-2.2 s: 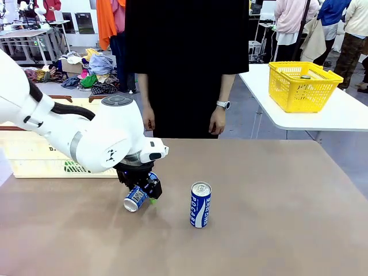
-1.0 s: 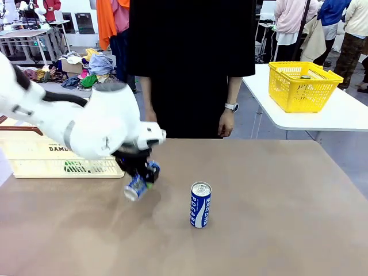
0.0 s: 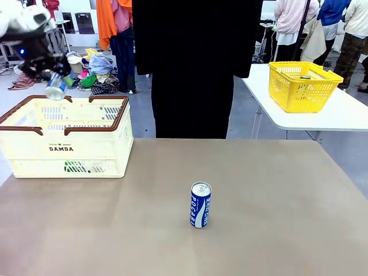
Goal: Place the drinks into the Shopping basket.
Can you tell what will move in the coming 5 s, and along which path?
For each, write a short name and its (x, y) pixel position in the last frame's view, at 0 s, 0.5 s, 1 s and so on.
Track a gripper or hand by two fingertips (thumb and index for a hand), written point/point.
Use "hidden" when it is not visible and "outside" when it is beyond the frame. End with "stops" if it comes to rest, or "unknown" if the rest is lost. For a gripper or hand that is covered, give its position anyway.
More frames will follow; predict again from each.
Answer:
blue Pocari Sweat can: (59, 84) (48, 116) (51, 127) (51, 132) (59, 154) (63, 163) stops
robot's left gripper: (68, 86)/(53, 89) (58, 114)/(43, 117) (60, 130)/(45, 131) (62, 135)/(47, 137) (64, 134)/(43, 136) (63, 122)/(38, 125) (51, 106)/(25, 120) outside outside stops

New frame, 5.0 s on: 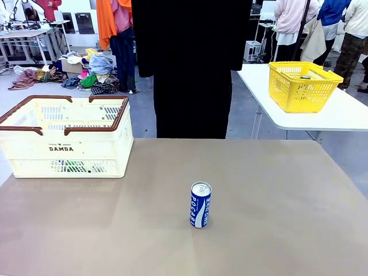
green soda can: (304, 86) (304, 86) (304, 86) (283, 98) (258, 113) (244, 133) (249, 161) (254, 188) (256, 199) stops
hand on the right: outside (244, 81)/(248, 83) (289, 81)/(298, 80) (277, 94)/(286, 96) (251, 110)/(258, 116) (236, 126)/(243, 136) (239, 143)/(247, 153) (241, 160)/(250, 170) outside outside outside
robot's left gripper: outside outside outside (90, 148)/(76, 173) (131, 149)/(113, 174) (165, 171)/(133, 184) (83, 137)/(53, 153) outside (25, 147)/outside (163, 147)/(129, 163) (213, 168)/(178, 172)

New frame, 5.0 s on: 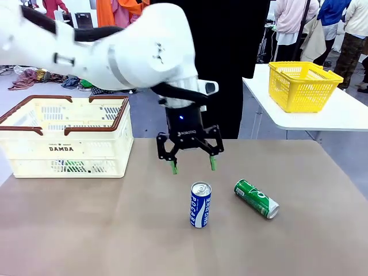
blue Pocari Sweat can: (200, 205) (200, 205) (200, 205) (200, 205) (200, 205) (191, 194) (145, 141) (100, 88) (82, 103) (88, 109) (95, 115)
robot's left gripper: (213, 168)/(178, 172) (215, 176)/(183, 180) (217, 191)/(185, 194) (215, 197)/(185, 199) (213, 203)/(191, 204) (212, 203)/(192, 204) (195, 165)/(174, 165) (114, 81)/(94, 82) (91, 101)/(74, 104) (94, 106)/(77, 110) (102, 111)/(86, 111)

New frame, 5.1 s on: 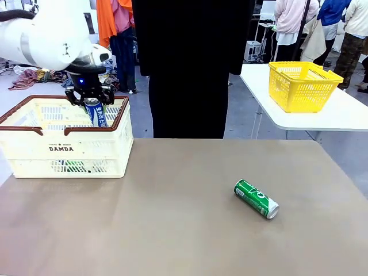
blue Pocari Sweat can: (97, 116) (98, 130) (99, 137) (102, 139) stops
robot's left gripper: (105, 113)/(90, 113) (106, 126)/(93, 125) (107, 138)/(95, 137) (111, 134)/(93, 132) (110, 127)/(90, 126) (93, 76)/(71, 83) (35, 48)/(37, 75) outside/(5, 134) outside/(8, 144) stops

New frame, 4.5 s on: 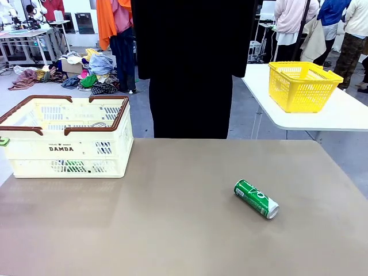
robot's right gripper: outside outside outside (291, 134)/(271, 114) (295, 145)/(271, 145) (296, 149)/(271, 151) (283, 173)/(255, 176) (285, 188)/(256, 189) (262, 180)/(244, 191) (257, 183)/(245, 197) (259, 186)/(246, 199)

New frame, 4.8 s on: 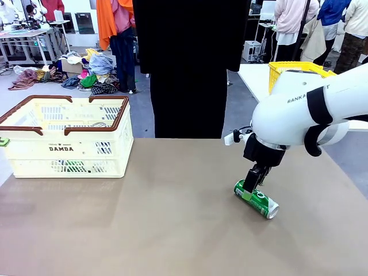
green soda can: (256, 199) (256, 199) (256, 199) (255, 198) (245, 190) (208, 168) (192, 178) (176, 189) (167, 199) (163, 200) (162, 201)
robot's right gripper: (259, 184)/(246, 197) (262, 190)/(249, 203) (264, 195)/(250, 208) (261, 199)/(251, 207) (254, 194)/(243, 199) (210, 169)/(196, 169) (172, 190)/(155, 192) (168, 193)/(151, 195) (176, 203)/(159, 204) (172, 204)/(155, 204) (172, 204)/(151, 203)

